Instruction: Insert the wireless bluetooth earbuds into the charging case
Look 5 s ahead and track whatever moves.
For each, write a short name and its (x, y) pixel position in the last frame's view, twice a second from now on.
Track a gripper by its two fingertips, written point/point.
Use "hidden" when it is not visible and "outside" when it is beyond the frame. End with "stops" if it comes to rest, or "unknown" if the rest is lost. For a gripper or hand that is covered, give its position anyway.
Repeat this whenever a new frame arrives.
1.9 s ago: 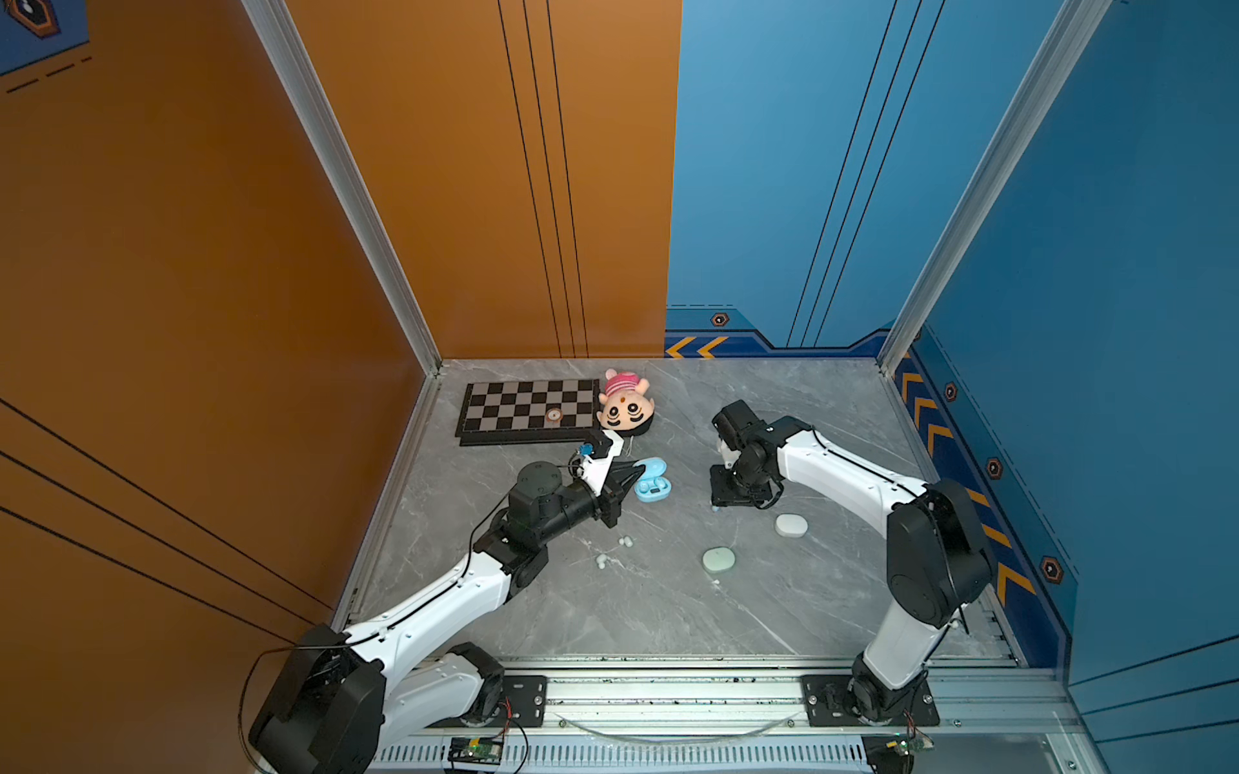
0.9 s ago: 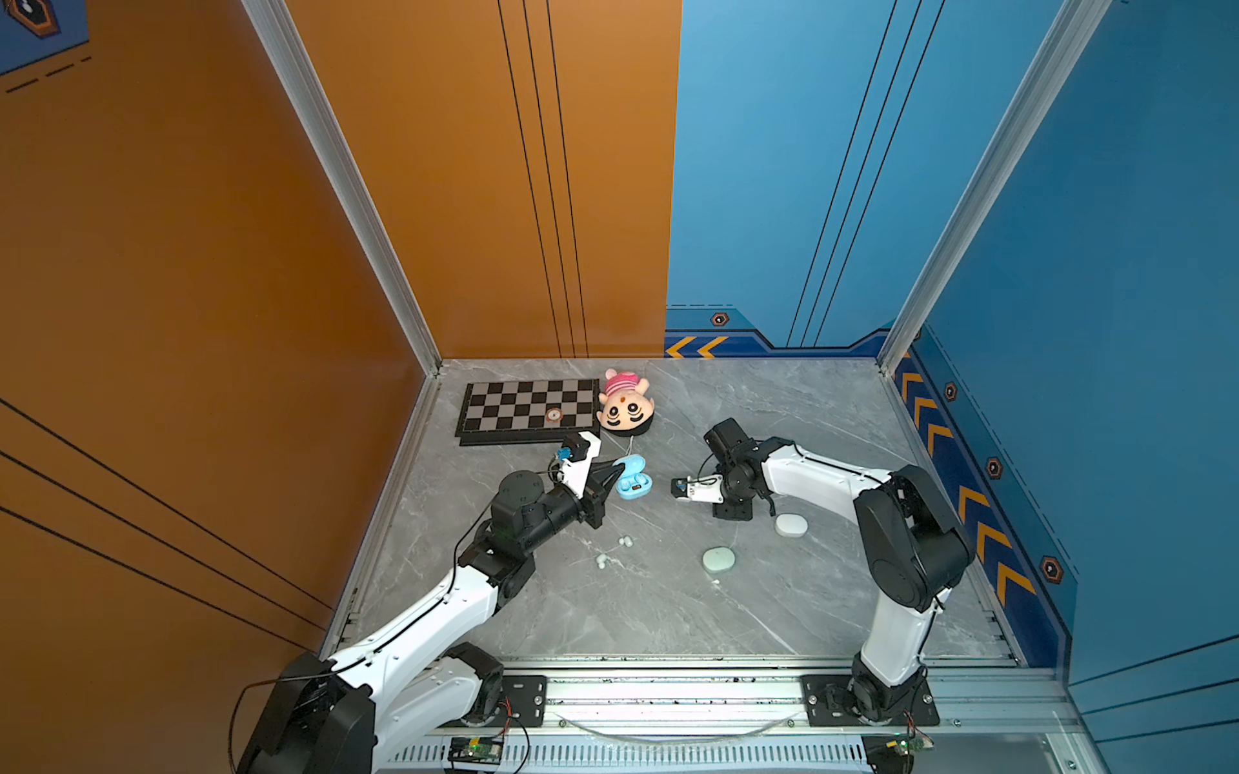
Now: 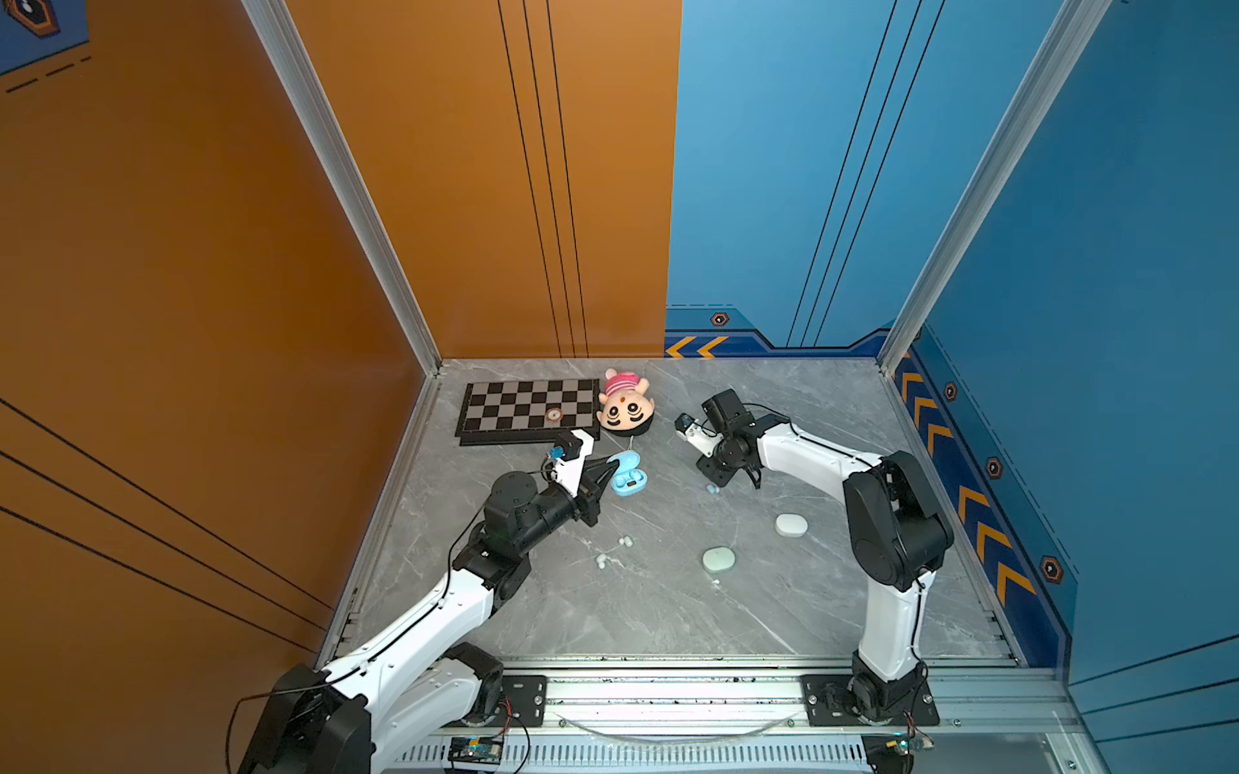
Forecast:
blue charging case: (627, 474) (627, 472) (627, 472) (627, 472) (626, 474) (625, 476) (632, 476) (654, 454) (672, 436) stops
blue earbud: (712, 488) hidden hidden hidden hidden hidden hidden (734, 441) (716, 432) (691, 429) hidden
robot's left gripper: (613, 459)/(617, 462) (612, 459)/(616, 461) (612, 458)/(615, 461) (612, 458)/(615, 461) (612, 459)/(615, 462) (612, 462)/(615, 464) (616, 463)/(619, 465) (641, 446)/(644, 448) (662, 422)/(665, 424) stops
robot's right gripper: (705, 471)/(716, 458) (702, 482)/(716, 472) (702, 490)/(715, 480) (703, 486)/(711, 480) (706, 488)/(715, 482) (707, 489)/(716, 484) (712, 491)/(717, 489) (725, 447)/(729, 448) (714, 418)/(717, 420) (683, 422)/(685, 424) (668, 430)/(670, 432)

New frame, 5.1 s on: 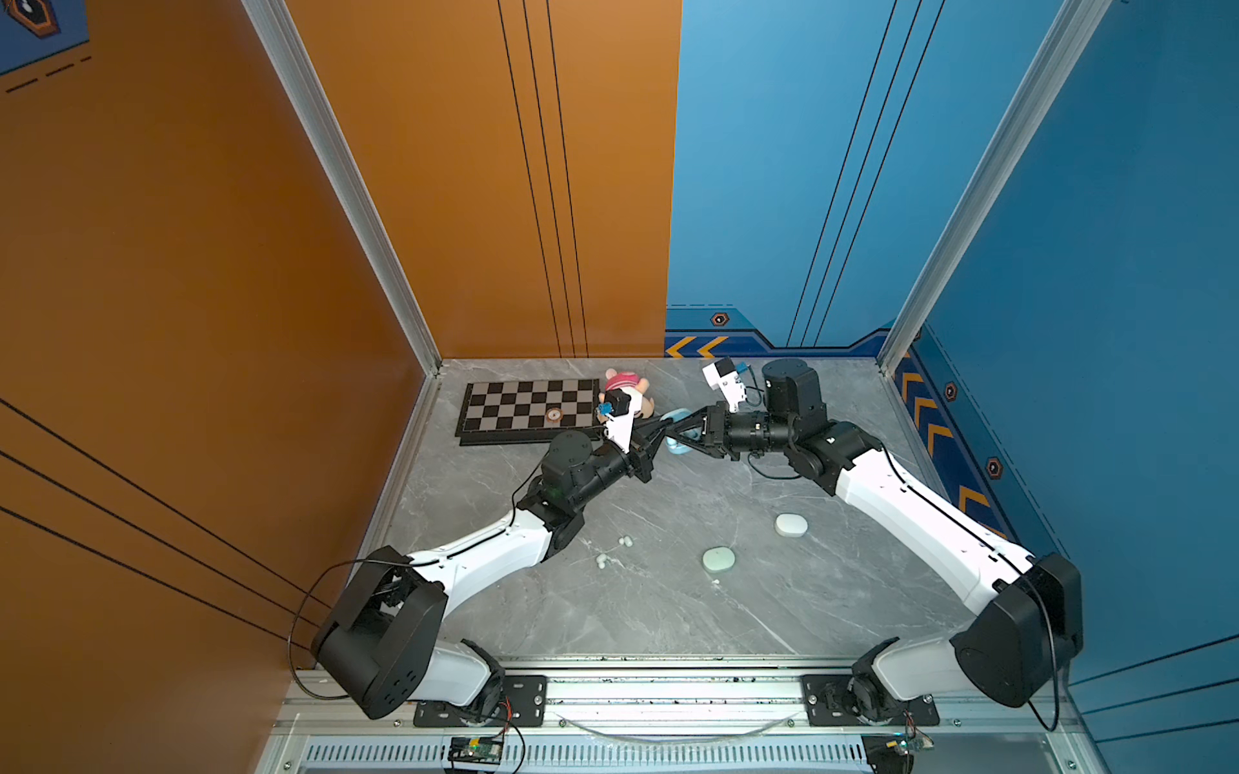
blue charging case: (679, 432) (679, 432) (679, 432) (679, 434) (680, 436) (694, 452) (722, 480) (749, 507) (732, 509) stops
robot's left gripper: (669, 419)/(672, 421) (668, 419)/(672, 421) (668, 419)/(672, 421) (668, 420)/(671, 423) (665, 422)/(668, 424) (704, 447)/(706, 450) (765, 502)/(768, 506) (740, 488)/(743, 491) (721, 490)/(724, 493) (716, 495)/(719, 497) (703, 492)/(725, 508)
robot's right gripper: (667, 431)/(670, 434) (668, 429)/(671, 431) (671, 428)/(674, 430) (669, 427)/(676, 432) (682, 406)/(690, 411) (780, 383)/(786, 396) (816, 458)/(826, 476) (827, 476)/(837, 495) (810, 486)/(822, 504) stops

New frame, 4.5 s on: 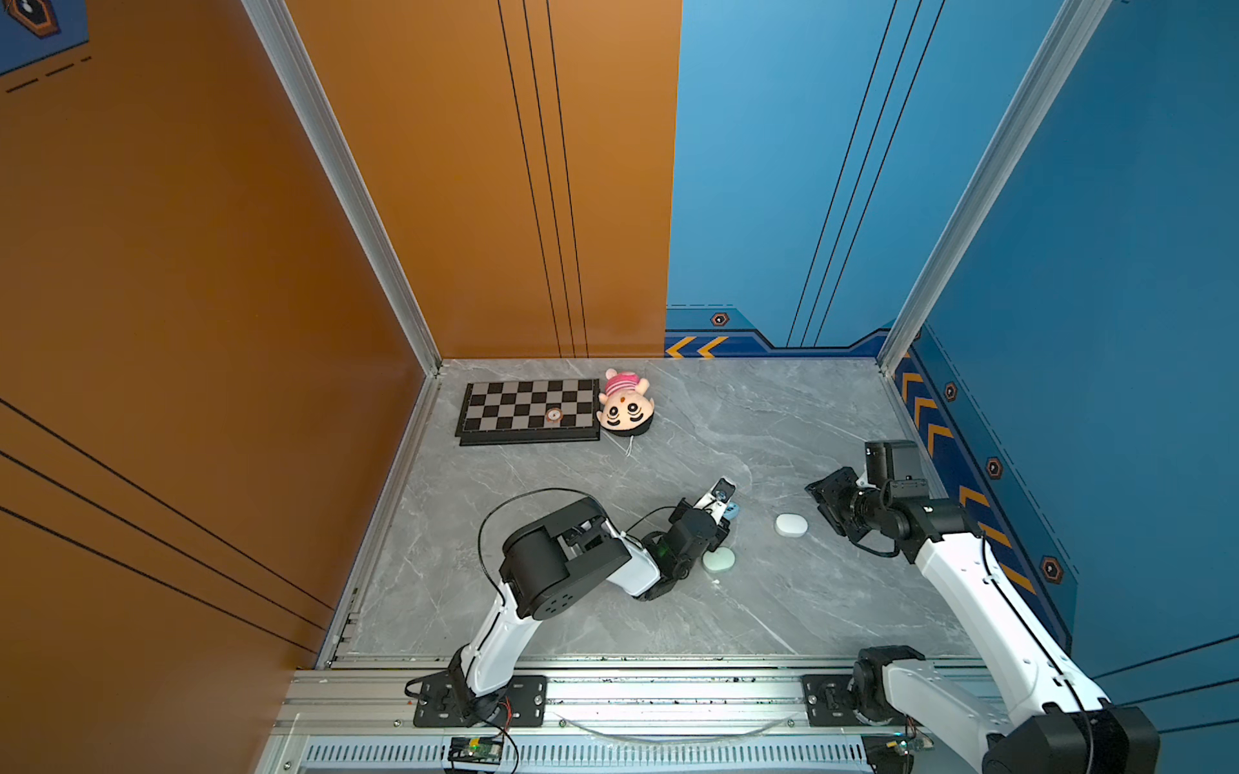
robot's left gripper: (716, 495)/(719, 497) (703, 492)/(725, 508) (665, 450)/(715, 486) (604, 500)/(650, 519) (609, 507)/(653, 525) (609, 507)/(653, 526) (609, 507)/(654, 525) (610, 506)/(652, 522) (606, 513)/(648, 529) (603, 511)/(646, 526) (596, 509)/(638, 521)
robot's right gripper: (807, 488)/(819, 506) (807, 487)/(819, 505) (767, 488)/(798, 508) (718, 488)/(762, 503) (706, 497)/(746, 512) (733, 508)/(771, 527) (713, 533)/(747, 534) (722, 585)/(733, 543) (740, 580)/(734, 539) (727, 574)/(721, 540) (721, 566)/(717, 545)

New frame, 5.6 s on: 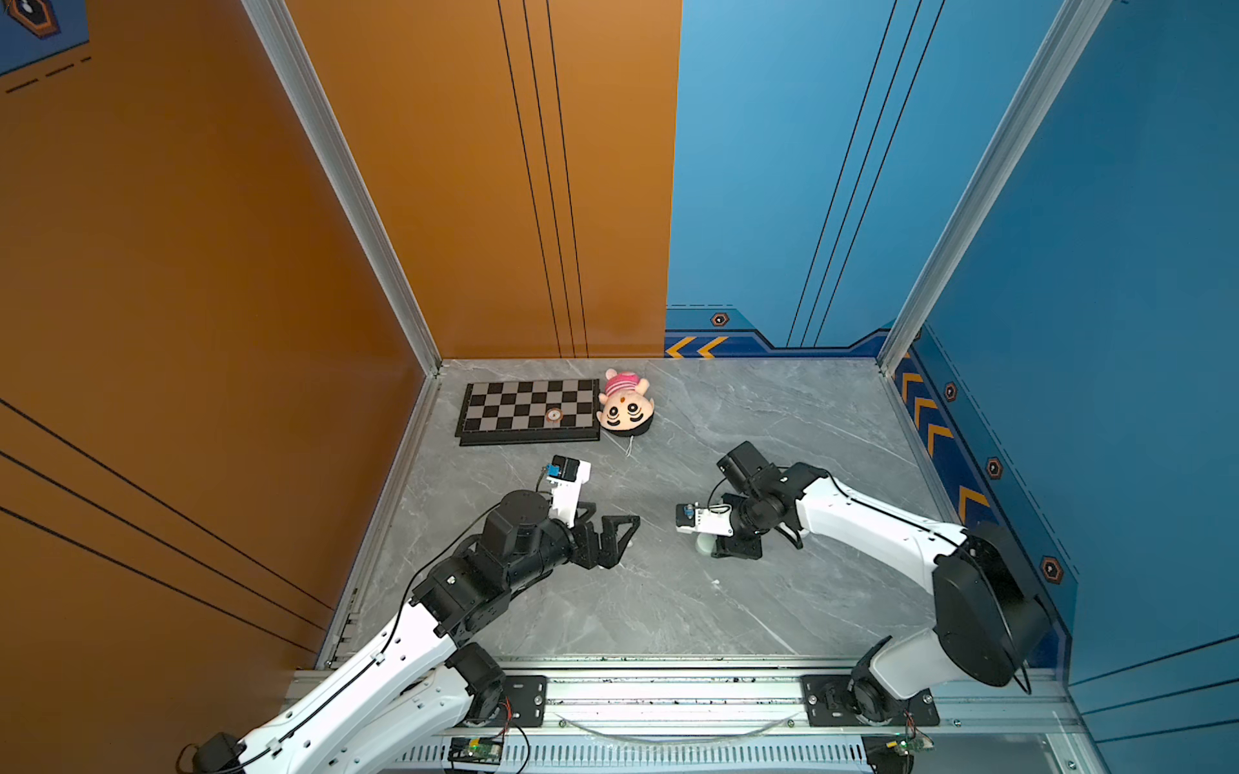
mint green charging case: (710, 542) (700, 529) (689, 516) (685, 515) (685, 518) (685, 515) (685, 509) stops
robot's left gripper: (596, 507)/(637, 520) (620, 499)/(652, 541) (656, 515)/(670, 561) (675, 507)/(684, 545) (680, 511)/(686, 534) (681, 512)/(687, 534) (683, 508)/(688, 529) (680, 499)/(687, 520) stops
robot's right gripper: (714, 554)/(714, 534) (703, 525)/(705, 504) (694, 521)/(693, 501) (690, 529)/(689, 508) (690, 533)/(689, 513) (692, 534)/(690, 512) (693, 532)/(693, 499) (694, 520)/(697, 489) (694, 512)/(698, 484) (696, 495)/(701, 468) (700, 498)/(703, 480)

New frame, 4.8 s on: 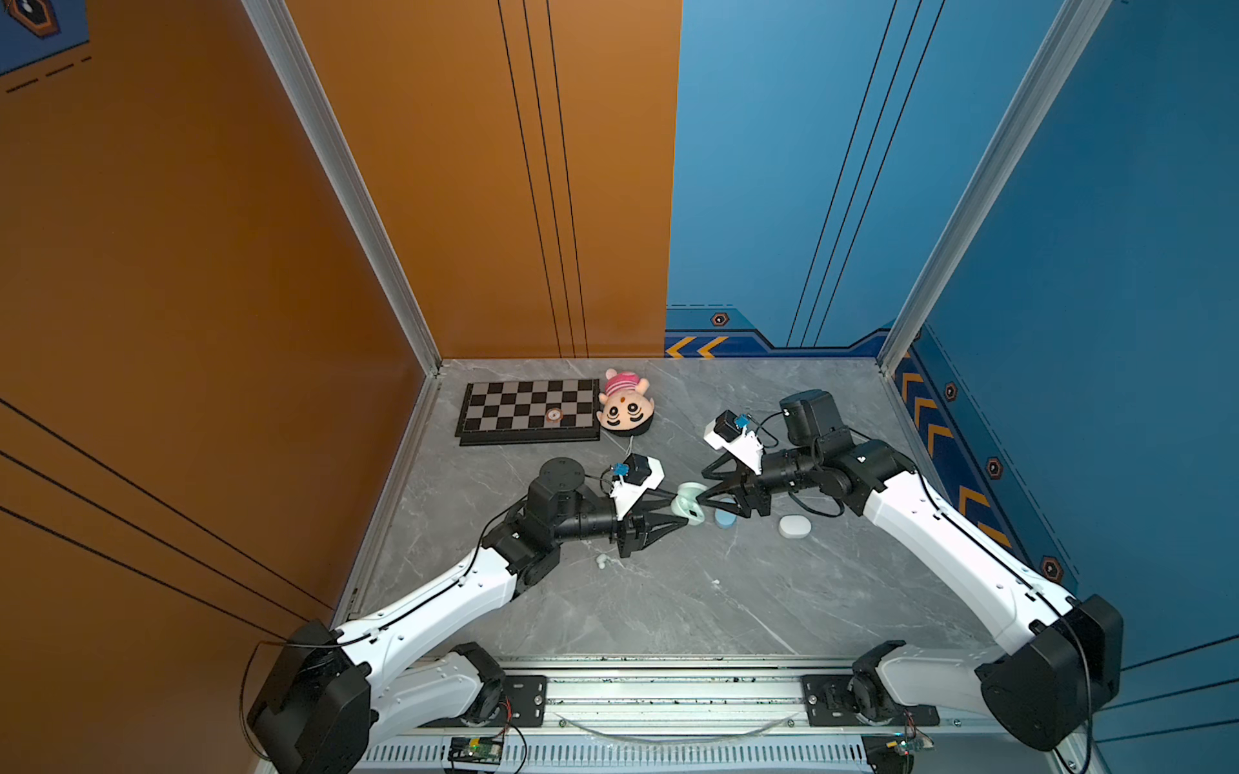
mint green charging case: (689, 503) (691, 498) (695, 495) (691, 504) (690, 507) (686, 502) (648, 484) (600, 485) (563, 494) (552, 504) (547, 510)
robot's left gripper: (680, 501)/(686, 521) (681, 497)/(688, 517) (675, 482)/(689, 515) (668, 469)/(682, 496) (681, 478)/(686, 489) (683, 484)/(685, 489) (640, 467)/(643, 470) (578, 474)/(582, 476) (544, 484)/(549, 485) (535, 497)/(540, 498) (529, 503)/(534, 504)
robot's right gripper: (698, 499)/(703, 475) (702, 493)/(704, 483) (706, 483)/(707, 479) (701, 488)/(702, 484) (699, 488)/(700, 485) (698, 491)/(699, 482) (709, 446)/(740, 409) (679, 476)/(700, 472) (623, 526)/(650, 528) (605, 546)/(624, 560) (595, 552)/(607, 564)

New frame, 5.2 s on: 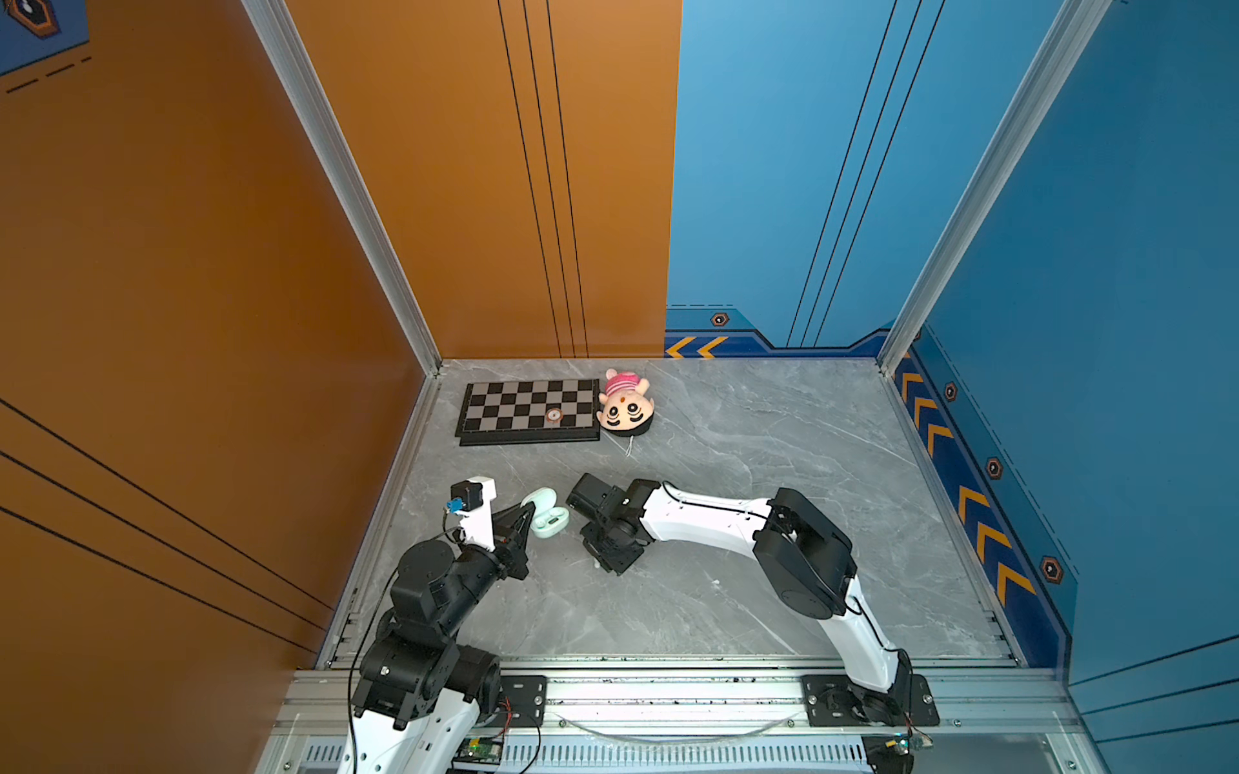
mint green charging case: (546, 513) (546, 513) (554, 507) (572, 494) (616, 485) (637, 476) (653, 468) stops
mint green earbud: (602, 561) (602, 561) (617, 541) (656, 496) (674, 461) (663, 462) (648, 467) stops
robot's left gripper: (528, 504)/(533, 505) (528, 505)/(533, 506) (530, 505)/(535, 506) (554, 486)/(558, 487) (603, 475)/(607, 476) (632, 458)/(636, 460) (645, 452)/(649, 454) stops
robot's right gripper: (595, 554)/(603, 563) (597, 556)/(602, 562) (601, 553)/(606, 557) (649, 490)/(653, 493) (676, 451)/(679, 453) (651, 451)/(653, 453) (643, 462)/(646, 462) (651, 463)/(653, 463) stops

